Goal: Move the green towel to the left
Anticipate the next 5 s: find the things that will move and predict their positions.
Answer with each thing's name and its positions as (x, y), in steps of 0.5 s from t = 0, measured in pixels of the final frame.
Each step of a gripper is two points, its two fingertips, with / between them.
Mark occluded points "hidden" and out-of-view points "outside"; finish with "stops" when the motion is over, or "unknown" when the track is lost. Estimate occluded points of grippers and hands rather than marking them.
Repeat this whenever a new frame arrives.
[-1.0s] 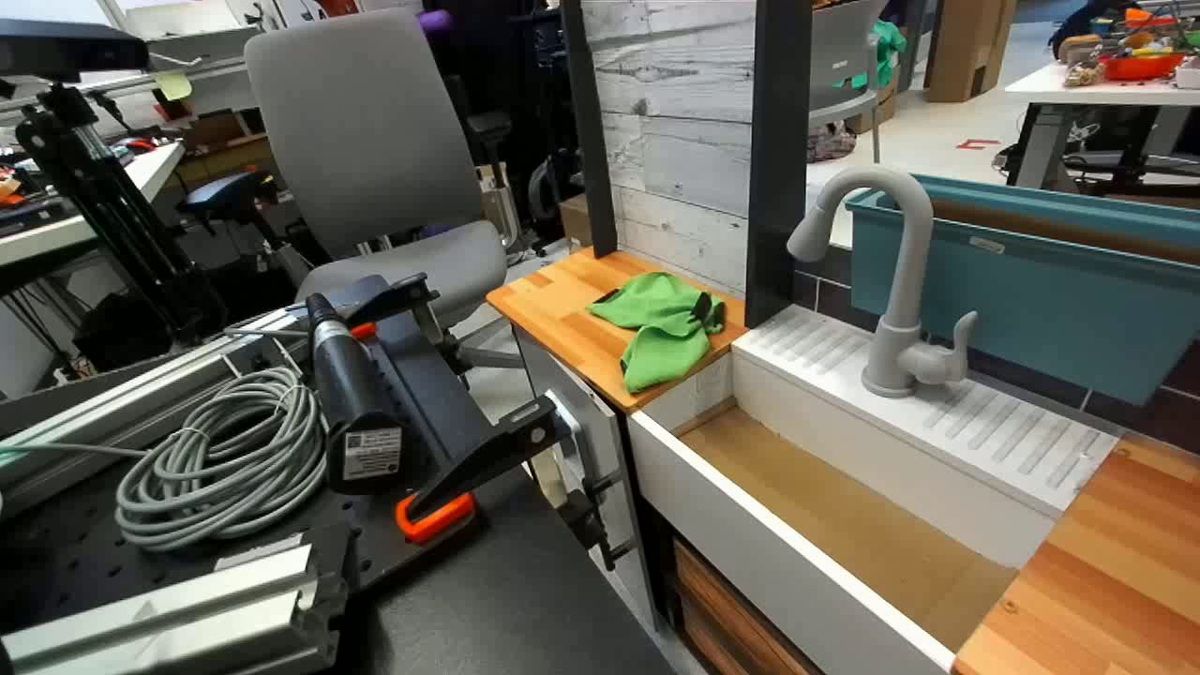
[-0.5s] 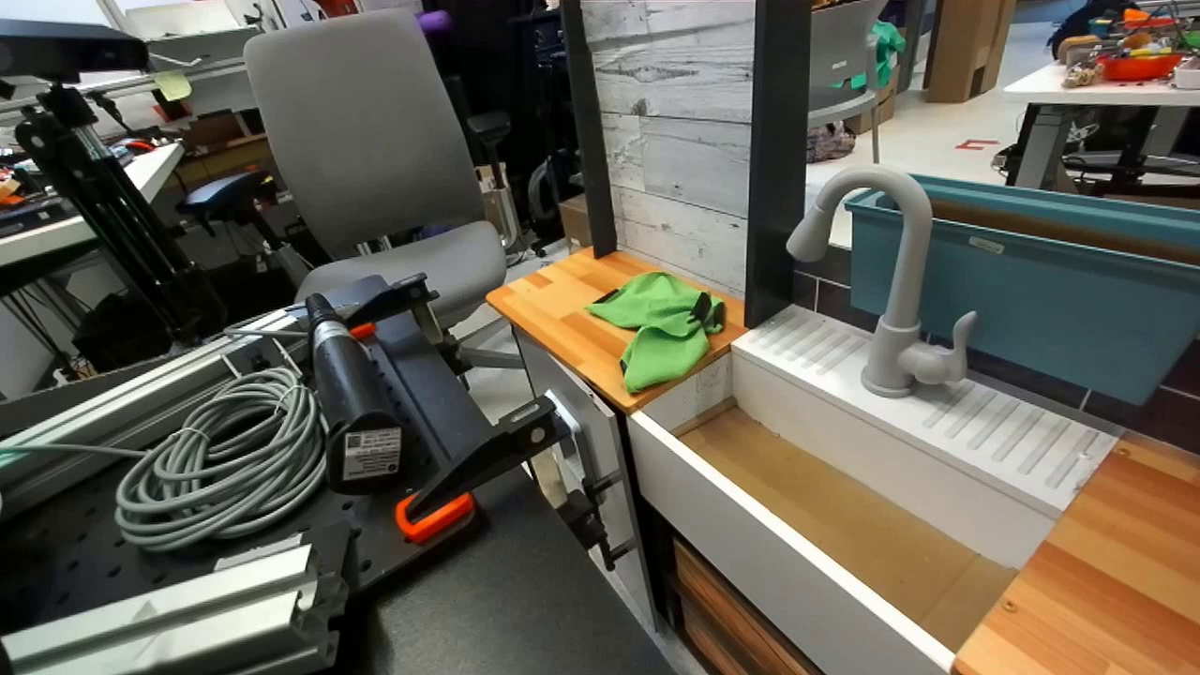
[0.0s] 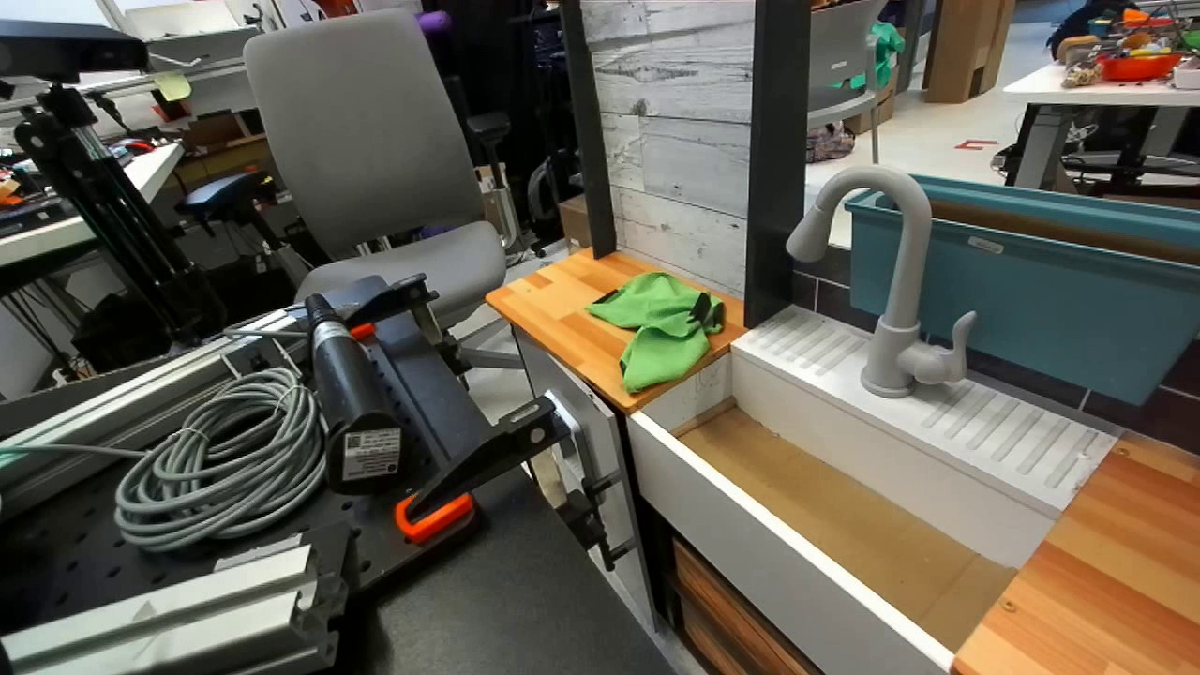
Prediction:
green towel: (660, 326) (660, 326) (660, 326) (660, 326) (660, 326) (660, 326) (660, 328) (633, 317) (601, 306) (567, 295) (555, 292)
gripper: (552, 3)/outside (624, 152)/(575, 117) (633, 132)/(583, 99) (661, 218)/(626, 189) (658, 307)/(634, 276) (675, 326)/(650, 297) (678, 351)/(654, 321) (657, 354)/(634, 327) (618, 333)/(593, 313) (592, 321)/(566, 304) (582, 309)/(555, 294)

